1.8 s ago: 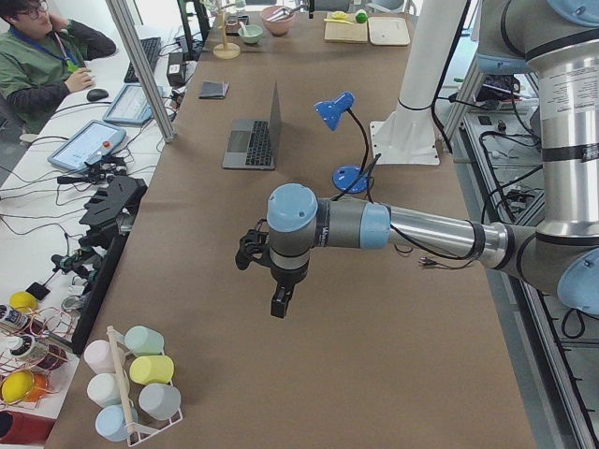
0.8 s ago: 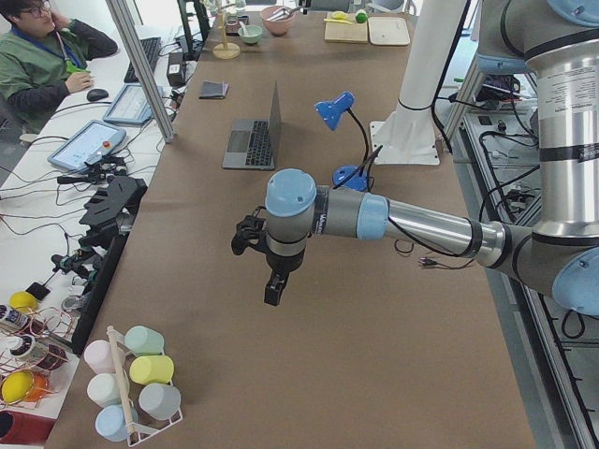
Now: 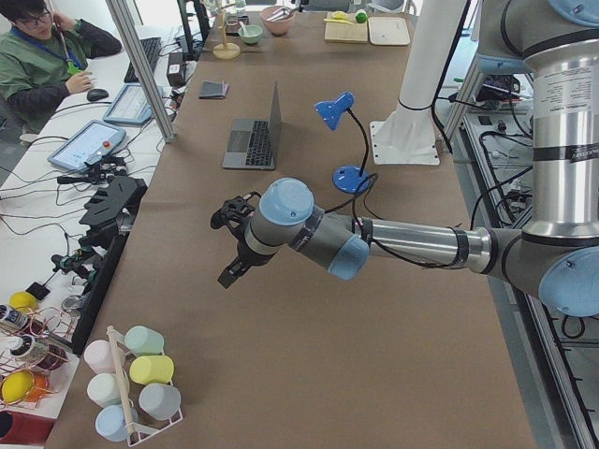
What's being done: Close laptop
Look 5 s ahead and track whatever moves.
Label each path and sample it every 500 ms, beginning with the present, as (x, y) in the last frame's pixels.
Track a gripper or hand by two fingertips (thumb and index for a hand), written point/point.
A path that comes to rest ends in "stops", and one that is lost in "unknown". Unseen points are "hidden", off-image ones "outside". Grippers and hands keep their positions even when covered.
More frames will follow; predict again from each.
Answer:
robot's left gripper: (226, 280)/(251, 257) (232, 236)/(250, 208) (245, 188)/(258, 161) (261, 162)/(271, 137) (276, 134)/(283, 113) (277, 128)/(283, 110) (276, 127)/(280, 114) (279, 125)/(279, 125) (280, 124)/(280, 124) (279, 123)/(279, 123) (275, 125)/(275, 125)
robot's right gripper: (299, 13)/(293, 6) (294, 17)/(290, 13) (293, 29)/(292, 25) (300, 35)/(300, 29) (303, 53)/(305, 44) (304, 69)/(307, 59) (301, 77)/(303, 72) (298, 83)/(298, 83) (290, 89)/(290, 89) (279, 90)/(279, 90) (271, 92)/(271, 92)

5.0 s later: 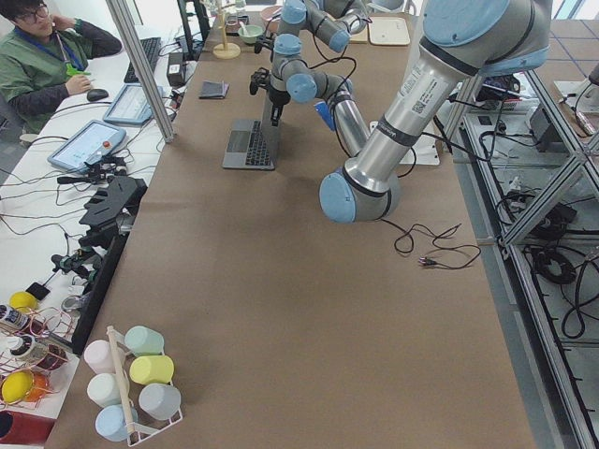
robot's left gripper: (275, 125)/(275, 125) (265, 125)/(265, 125) (245, 130)/(245, 130) (231, 135)/(231, 135) (221, 143)/(221, 143) (217, 153)/(217, 153) (223, 160)/(223, 160) (226, 161)/(226, 161) (219, 147)/(219, 147) (217, 140)/(221, 131) (210, 171)/(222, 149)
robot's right gripper: (272, 92)/(272, 92) (263, 95)/(263, 95) (257, 96)/(257, 96) (242, 105)/(242, 105) (232, 110)/(232, 110) (231, 118)/(231, 118) (235, 122)/(235, 122) (235, 122)/(235, 122) (227, 113)/(227, 113) (228, 83)/(230, 78) (245, 33)/(245, 26)

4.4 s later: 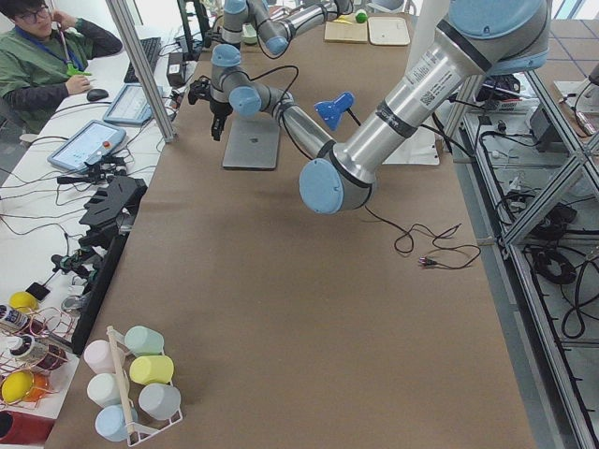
hand on the left: (57, 22)/(50, 14) (57, 20)/(49, 13) (56, 18)/(48, 12) (56, 16)/(48, 11) (59, 15)/(50, 10) (64, 13)/(54, 7) (65, 12)/(55, 5) stops
robot's left gripper: (218, 139)/(220, 132) (211, 160)/(222, 140) (221, 247)/(235, 219) (265, 325)/(271, 289) (284, 346)/(287, 308) (292, 348)/(293, 310) (294, 343)/(296, 306) stops
robot's right gripper: (226, 90)/(228, 86) (242, 42)/(242, 34) (267, 11)/(266, 5) (299, 6)/outside (309, 5)/outside (313, 7)/outside stops

